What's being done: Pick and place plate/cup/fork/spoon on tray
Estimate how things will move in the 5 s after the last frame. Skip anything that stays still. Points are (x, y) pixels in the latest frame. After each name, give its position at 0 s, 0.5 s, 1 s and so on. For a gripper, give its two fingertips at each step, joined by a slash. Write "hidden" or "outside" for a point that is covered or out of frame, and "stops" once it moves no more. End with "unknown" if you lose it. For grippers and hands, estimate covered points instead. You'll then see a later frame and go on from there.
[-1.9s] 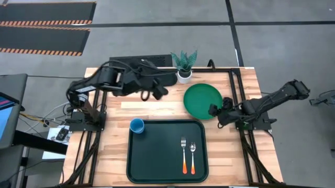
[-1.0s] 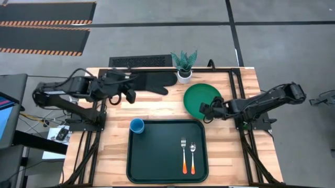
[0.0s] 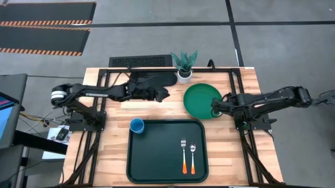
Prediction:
green plate: (203, 101) (203, 101) (201, 100) (198, 98) (194, 96) (189, 99) (188, 101) (188, 103) (192, 104) (193, 105) (188, 124)
robot's left gripper: (165, 93)/(169, 95) (173, 101)/(177, 102) (173, 100)/(177, 101) (172, 98)/(176, 98) (171, 98)/(176, 98) (172, 97)/(175, 98) (171, 97)/(171, 97) (171, 98)/(171, 98) (176, 97)/(176, 97) (176, 93)/(176, 93) (172, 108)/(172, 108)
robot's right gripper: (218, 107)/(225, 110) (218, 108)/(224, 112) (217, 109)/(217, 109) (216, 107)/(216, 107) (211, 102)/(211, 103) (208, 105)/(208, 105) (205, 106)/(206, 107) (204, 107)/(209, 108) (208, 120)/(214, 119) (215, 132)/(222, 131) (217, 135)/(224, 133)

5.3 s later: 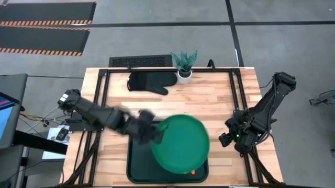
green plate: (181, 144) (159, 157) (147, 164) (147, 163) (148, 159) (149, 158) (148, 158) (150, 158) stops
robot's left gripper: (161, 131)/(161, 131) (135, 154)/(135, 154) (125, 158)/(125, 158) (128, 157)/(128, 157) (130, 155)/(130, 155) (130, 152)/(130, 152) (125, 152)/(129, 152) (125, 152)/(129, 153) (129, 141)/(132, 142) (122, 114)/(122, 118) (115, 111)/(113, 115)
robot's right gripper: (219, 138)/(225, 135) (219, 139)/(225, 135) (219, 139)/(225, 135) (217, 137)/(224, 134) (217, 137)/(224, 134) (217, 137)/(224, 133) (217, 137)/(224, 133) (217, 137)/(223, 134) (208, 137)/(209, 132) (222, 107)/(220, 97) (225, 97)/(223, 90)

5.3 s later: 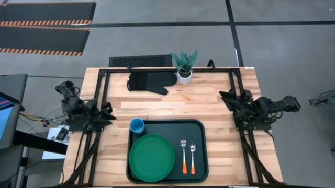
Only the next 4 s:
robot's left gripper: (117, 120)/(113, 124) (115, 139)/(110, 142) (121, 134)/(117, 138) (120, 137)/(116, 141) (107, 152)/(102, 155) (113, 148)/(109, 151) stops
robot's right gripper: (222, 97)/(220, 92) (213, 107)/(212, 100) (209, 111)/(209, 104) stops

